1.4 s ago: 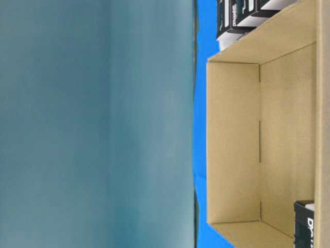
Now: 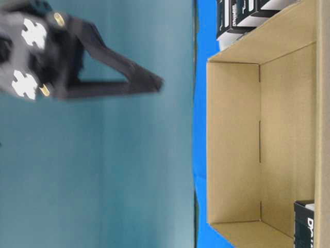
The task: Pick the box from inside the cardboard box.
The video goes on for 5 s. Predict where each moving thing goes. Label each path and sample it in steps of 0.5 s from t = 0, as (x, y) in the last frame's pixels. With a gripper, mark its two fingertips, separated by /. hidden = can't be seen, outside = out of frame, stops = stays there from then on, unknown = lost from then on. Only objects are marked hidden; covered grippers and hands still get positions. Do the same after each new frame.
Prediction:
small black and white Dynamixel box: (317, 230) (317, 230) (317, 230) (317, 230) (317, 230) (317, 231) (310, 229) (301, 227) (297, 225) stops
black robot gripper: (162, 84)/(157, 83) (205, 154)/(199, 151) (236, 198)/(229, 194) (277, 239)/(254, 222) (308, 247)/(290, 231) (322, 247)/(305, 236) (315, 247)/(297, 230) (305, 247)/(288, 223) (295, 244)/(281, 221) (302, 247)/(281, 225) (325, 241)/(304, 221)

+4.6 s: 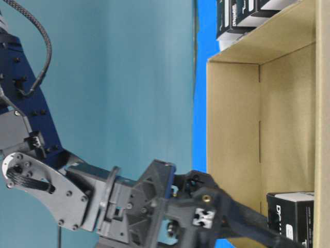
small black and white Dynamixel box: (295, 224) (295, 224) (296, 227) (194, 171) (133, 137) hidden hidden hidden hidden hidden hidden
black robot gripper: (305, 247)/(283, 227) (329, 240)/(309, 219) (329, 245)/(316, 225) (209, 178)/(199, 168) (138, 138)/(130, 134) outside outside outside outside outside outside

